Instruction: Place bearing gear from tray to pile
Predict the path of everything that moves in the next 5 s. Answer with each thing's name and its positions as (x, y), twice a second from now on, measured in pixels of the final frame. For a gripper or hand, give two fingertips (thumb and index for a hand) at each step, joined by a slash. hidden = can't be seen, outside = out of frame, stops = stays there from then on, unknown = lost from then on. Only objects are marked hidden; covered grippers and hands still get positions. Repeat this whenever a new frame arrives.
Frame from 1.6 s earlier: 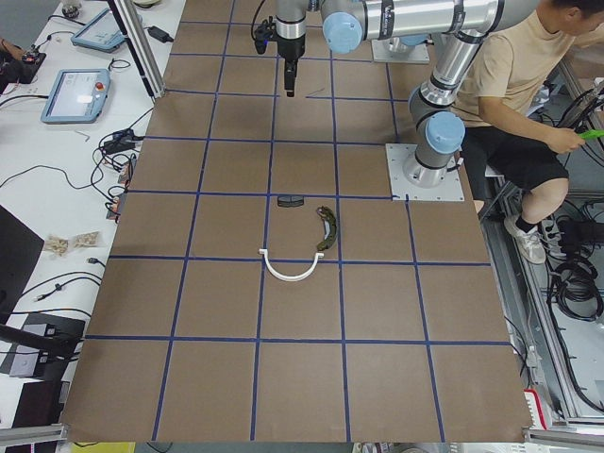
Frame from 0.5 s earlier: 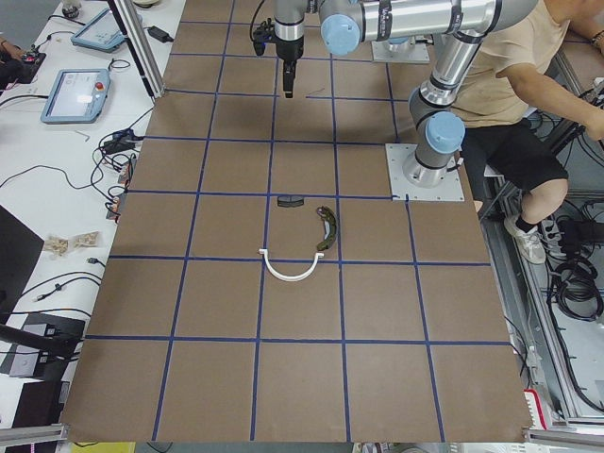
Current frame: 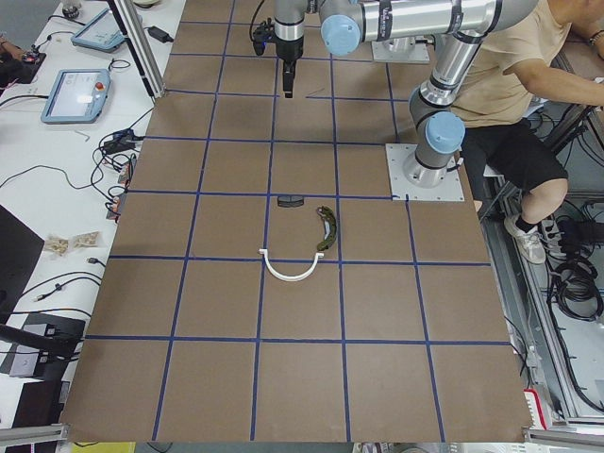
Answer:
robot's right gripper: outside outside outside outside outside outside outside outside (283, 25)/(283, 22) (297, 82)/(299, 78) (296, 96)/(300, 89)

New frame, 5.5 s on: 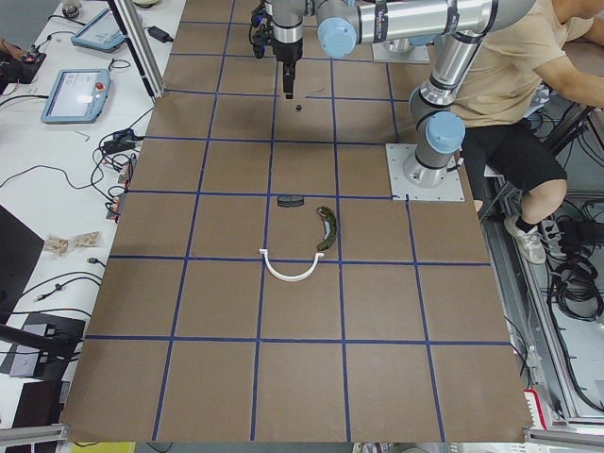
small black bearing gear: (298, 108) (298, 108) (298, 108) (298, 108) (298, 108) (298, 108) (293, 109) (287, 111) (280, 134) (273, 159) (270, 184)
hand on the left: outside outside outside outside outside (602, 137)/(600, 149) (563, 134)/(559, 146) (515, 131)/(509, 142) (513, 152)/(509, 162) (515, 175)/(513, 185) (516, 193)/(516, 203)
hand on the right: outside outside outside outside outside outside outside (546, 107)/(551, 118) (536, 128)/(541, 140) (525, 152)/(530, 164) (514, 171)/(519, 183)
robot's left gripper: (289, 100)/(291, 80) (293, 97)/(293, 78) (296, 104)/(297, 87) (298, 109)/(299, 93) (296, 114)/(297, 99) (298, 117)/(299, 104) (297, 114)/(297, 108) (289, 115)/(289, 110) (273, 133)/(274, 127) (271, 162)/(273, 156) (278, 193)/(280, 186)
robot's right gripper: (278, 62)/(283, 48) (275, 9)/outside outside outside outside outside outside outside outside outside outside

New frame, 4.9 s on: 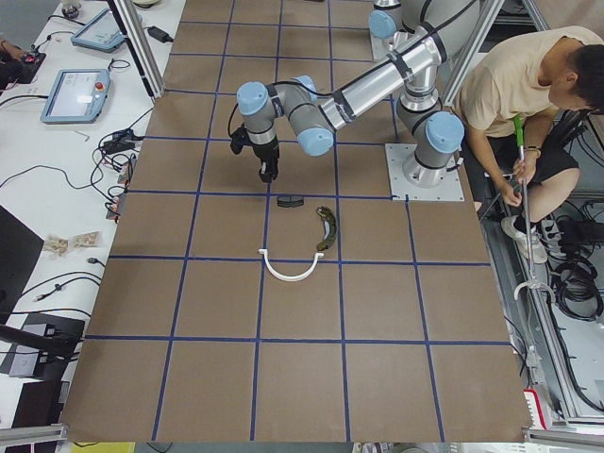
small black bearing gear: (268, 179) (280, 205) (286, 218) (287, 221) (289, 223) (295, 220) stops
small black bearing gear: hidden (300, 44) (302, 65) (303, 90) (302, 107) (302, 109) hidden hidden (302, 109) stops
hand on the left: (517, 193)/(517, 204) (512, 191)/(512, 201) (507, 187)/(505, 198) (502, 179)/(497, 188) (494, 166)/(489, 172) (500, 155)/(494, 163) (529, 133)/(523, 141) (554, 114)/(547, 123) (560, 111)/(552, 120) (557, 112)/(550, 121) (553, 115)/(547, 123)
hand on the right: (516, 171)/(521, 183) (504, 170)/(509, 181) (495, 157)/(496, 166) (496, 156)/(494, 164) (503, 170)/(501, 179) (493, 164)/(491, 172) (490, 145)/(486, 153) (486, 129)/(480, 137) (480, 124)/(471, 130) (492, 141)/(486, 148) (506, 163)/(506, 172)
robot's left gripper: (275, 186)/(277, 179) (289, 209)/(290, 202) (293, 215)/(294, 208) (291, 219)/(293, 211) (293, 221)/(294, 214) (295, 227)/(296, 217) (280, 213)/(283, 191) (266, 146)/(269, 127) (280, 113)/(281, 96) (293, 112)/(294, 96) (299, 114)/(300, 99)
robot's right gripper: outside (297, 30)/(295, 27) (302, 66)/(302, 63) (302, 98)/(302, 94) (296, 100)/(299, 92) (275, 54)/(279, 40) (285, 12)/outside outside outside outside outside

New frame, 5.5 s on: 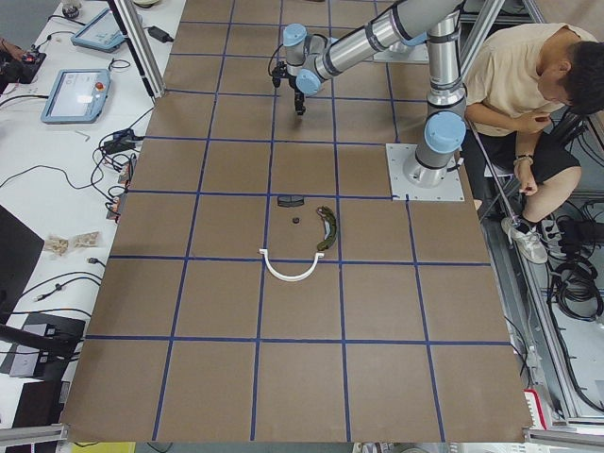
small black bearing gear: (302, 109) (301, 109) (296, 120) (285, 149) (274, 177) (275, 197) (284, 211) (292, 225) (295, 227) stops
hand on the left: (549, 117)/(545, 126) (527, 142)/(520, 154) (510, 159)/(503, 172) (504, 161)/(501, 172) (499, 163)/(498, 172) (497, 163)/(498, 172) (498, 164)/(498, 172) (499, 164)/(498, 172) (498, 167)/(498, 175) (506, 159)/(510, 168) (515, 149)/(524, 159)
hand on the right: (520, 183)/(525, 193) (512, 173)/(516, 183) (508, 167)/(510, 176) (507, 168)/(510, 178) (507, 170)/(510, 180) stops
robot's left gripper: (300, 116)/(301, 104) (300, 115)/(301, 107) (295, 113)/(295, 109) (276, 127)/(276, 123) (267, 169)/(268, 164) (282, 209)/(283, 203) (295, 221)/(295, 214) (297, 226)/(297, 220) (297, 228)/(297, 222) (297, 229)/(297, 222) (290, 232)/(291, 213)

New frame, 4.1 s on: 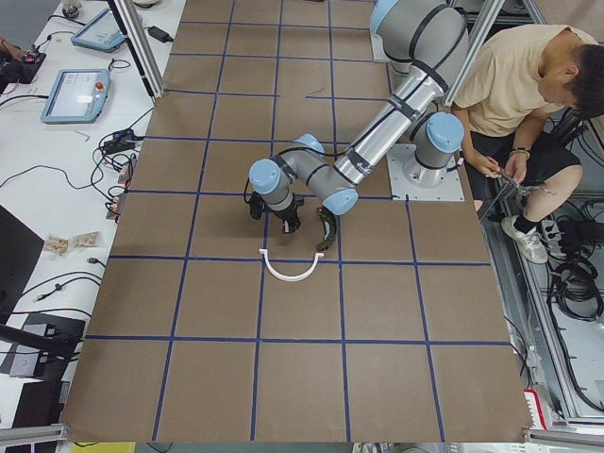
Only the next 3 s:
hand on the left: (498, 167)/(498, 176) (508, 157)/(512, 166) (517, 147)/(527, 157) (527, 137)/(541, 148) stops
robot's left gripper: (297, 228)/(297, 222) (297, 229)/(297, 221) (287, 229)/(288, 208) (268, 179)/(273, 156) (270, 118)/(279, 99) (284, 93)/(292, 75) (294, 89)/(302, 71)

